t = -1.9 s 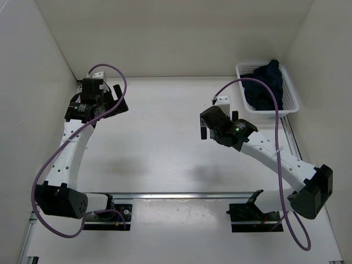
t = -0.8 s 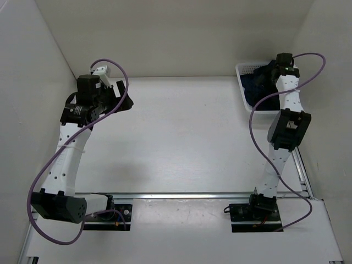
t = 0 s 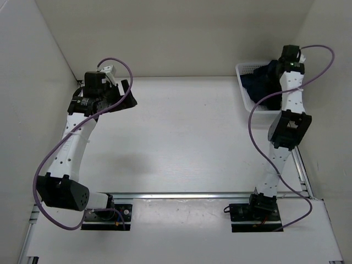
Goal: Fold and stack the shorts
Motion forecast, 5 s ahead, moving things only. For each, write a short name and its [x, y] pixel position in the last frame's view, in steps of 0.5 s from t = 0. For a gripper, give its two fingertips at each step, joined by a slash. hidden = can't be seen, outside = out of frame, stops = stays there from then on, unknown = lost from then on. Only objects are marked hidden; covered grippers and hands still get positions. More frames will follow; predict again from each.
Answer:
navy blue shorts: [265, 86] [224, 106] [192, 139] [180, 158] [179, 157] [170, 106] [181, 130] [184, 135] [184, 135] [185, 134] [182, 118]
robot's left gripper: [119, 106]/[136, 102] [92, 97]/[109, 89] [100, 110]/[117, 104] [141, 163]/[156, 157] [160, 163]/[160, 163] [160, 77]/[160, 77] [170, 96]/[183, 93] [156, 126]/[157, 125] [167, 166]/[178, 165] [165, 160]/[165, 160] [131, 91]/[131, 91]
robot's right gripper: [270, 80]/[270, 80] [239, 28]/[239, 28] [197, 143]/[214, 145] [187, 156]/[203, 158] [178, 173]/[178, 173] [194, 84]/[194, 84] [219, 84]/[224, 85] [230, 126]/[234, 128] [216, 130]/[229, 135] [214, 123]/[214, 123] [217, 74]/[217, 74]

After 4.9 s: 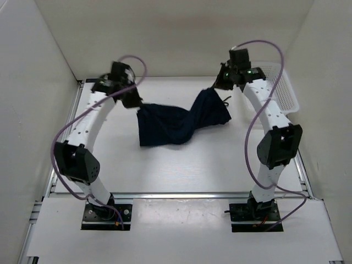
navy blue shorts: [183, 119] [180, 113] [182, 134] [182, 143] [183, 142] [194, 95] [195, 132] [196, 145] [197, 145] [197, 144] [197, 142]
robot's left gripper: [143, 106]/[143, 106] [112, 107]/[112, 107] [123, 145]/[124, 144] [123, 162]/[134, 153] [129, 160]/[129, 160] [123, 106]/[123, 106] [119, 129]/[126, 121] [125, 146]/[129, 142] [133, 160]/[142, 153] [140, 156]/[140, 156] [135, 143]/[135, 143]
robot's right gripper: [213, 86]/[213, 86] [236, 107]/[237, 107] [240, 143]/[240, 143] [213, 148]/[223, 149] [213, 137]/[213, 137] [228, 79]/[228, 79] [237, 125]/[239, 126] [229, 153]/[242, 161] [223, 172]/[233, 184] [230, 176]/[230, 176] [226, 162]/[237, 173]

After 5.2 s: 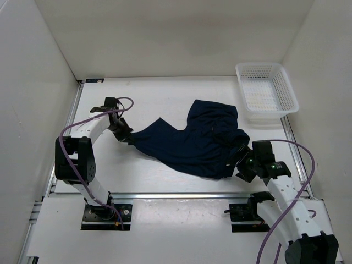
navy blue shorts: [196, 142] [196, 141] [196, 142] [194, 136] [189, 98] [185, 119] [184, 133] [184, 133] [187, 128] [189, 131] [189, 134]
robot's left gripper: [135, 142]/[135, 142] [135, 135]/[135, 135] [135, 135]/[135, 135] [135, 135]/[135, 135] [123, 89]/[123, 89] [125, 140]/[133, 132] [123, 153]/[132, 145] [130, 154]/[130, 154] [123, 133]/[123, 133] [122, 135]/[122, 135] [123, 142]/[123, 142]
robot's right gripper: [225, 162]/[236, 173] [219, 160]/[229, 171] [220, 163]/[233, 176] [220, 167]/[220, 167] [232, 79]/[232, 79] [230, 146]/[237, 149] [225, 156]/[233, 163] [217, 161]/[224, 170] [227, 145]/[227, 145] [230, 159]/[230, 159] [230, 161]/[235, 165]

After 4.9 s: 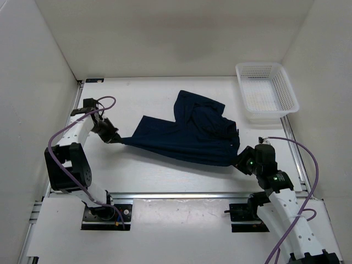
navy blue shorts: [190, 133] [186, 137] [186, 137] [185, 131] [184, 131] [184, 139] [184, 139] [184, 139] [184, 138] [184, 127] [185, 134]
robot's left gripper: [123, 141]/[123, 141] [123, 143]/[123, 143] [123, 144]/[123, 144] [122, 134]/[122, 134] [122, 143]/[122, 143] [122, 144]/[122, 144] [122, 144]/[122, 144] [122, 144]/[122, 144] [123, 145]/[123, 145] [122, 131]/[122, 131] [127, 144]/[127, 144]
robot's right gripper: [231, 160]/[233, 162] [229, 162]/[235, 167] [219, 163]/[224, 165] [214, 140]/[214, 140] [224, 159]/[227, 160] [218, 165]/[223, 170] [207, 166]/[215, 173] [216, 169]/[218, 171] [214, 169]/[216, 171] [219, 134]/[219, 134] [230, 157]/[230, 157]

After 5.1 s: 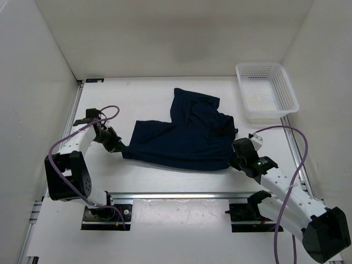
navy blue shorts: [185, 136] [186, 121] [174, 119] [174, 127] [173, 139] [175, 134] stops
robot's left gripper: [128, 149]/[128, 149] [119, 111]/[119, 111] [85, 74]/[85, 74] [80, 65]/[80, 65] [117, 95]/[117, 95] [116, 93]/[126, 83] [130, 107]/[135, 104] [142, 168]/[153, 164] [141, 158]/[146, 156] [146, 154]/[148, 153] [136, 142]/[136, 142]
robot's right gripper: [231, 160]/[231, 160] [236, 123]/[236, 123] [266, 97]/[266, 97] [276, 102]/[276, 102] [223, 110]/[223, 110] [208, 91]/[221, 93] [225, 108]/[230, 109] [219, 142]/[229, 146] [219, 141]/[228, 145] [217, 144]/[221, 146] [219, 141]/[219, 141]

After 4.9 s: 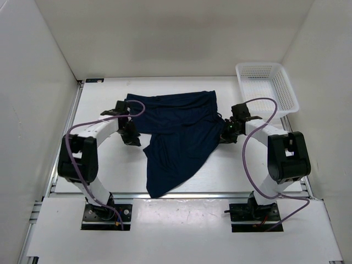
navy blue shorts: [175, 133] [175, 133] [175, 133] [175, 133] [172, 132] [169, 130] stops
robot's left gripper: [140, 145]/[140, 145] [133, 140]/[138, 137] [143, 151]/[150, 148] [145, 151]/[146, 151] [131, 146]/[131, 146] [126, 132]/[126, 132] [119, 140]/[132, 133] [138, 179]/[151, 171] [147, 177]/[147, 177] [135, 174]/[147, 166] [138, 171]/[138, 171]
robot's right gripper: [218, 142]/[218, 142] [219, 141]/[219, 141] [219, 141]/[219, 141] [219, 141]/[219, 141] [219, 141]/[219, 141] [216, 141]/[218, 142] [219, 136]/[228, 140] [219, 137]/[227, 142] [221, 139]/[221, 139] stops

